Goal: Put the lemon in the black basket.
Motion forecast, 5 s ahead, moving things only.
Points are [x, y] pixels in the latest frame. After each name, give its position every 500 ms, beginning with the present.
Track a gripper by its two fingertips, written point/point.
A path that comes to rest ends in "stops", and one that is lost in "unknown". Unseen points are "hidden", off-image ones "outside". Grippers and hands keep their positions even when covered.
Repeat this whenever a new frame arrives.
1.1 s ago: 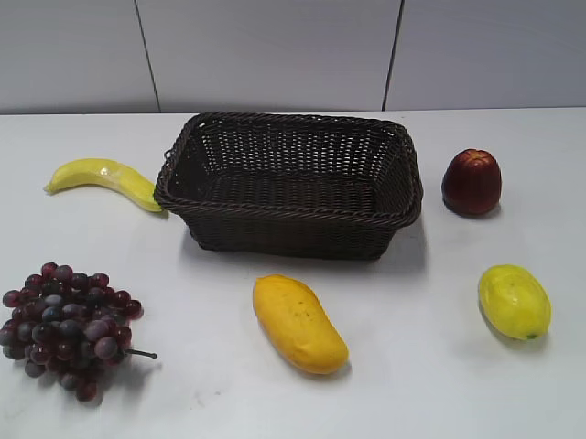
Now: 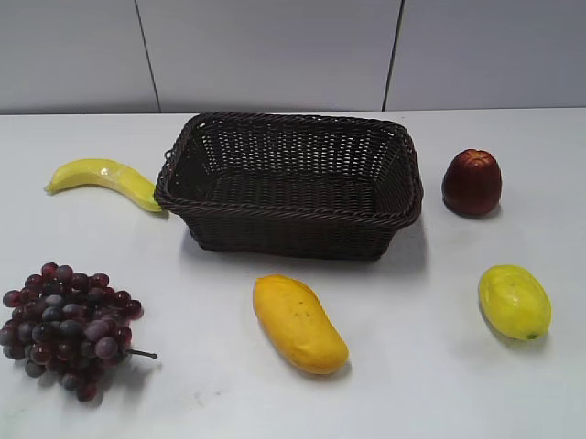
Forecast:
yellow lemon: [515, 302] [515, 302] [515, 302] [488, 225] [461, 149] [347, 125] [267, 166] [244, 172] [241, 172] stops
robot's right gripper: outside outside [511, 273]/[574, 280] [488, 290]/[540, 297] [449, 161]/[498, 170] [317, 125]/[362, 121] [338, 105]/[387, 90] [462, 94]/[521, 75] outside outside outside

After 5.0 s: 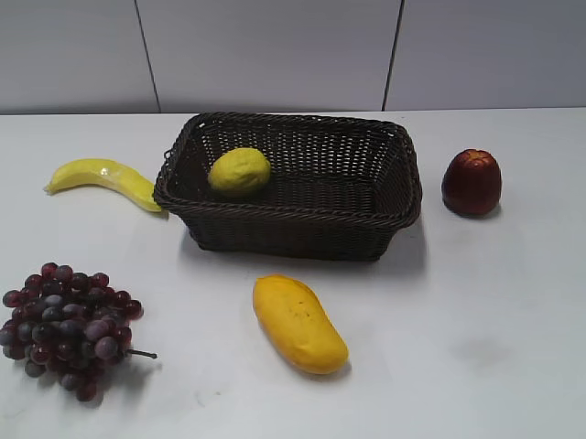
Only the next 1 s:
robot's right gripper: outside [462, 214]/outside outside

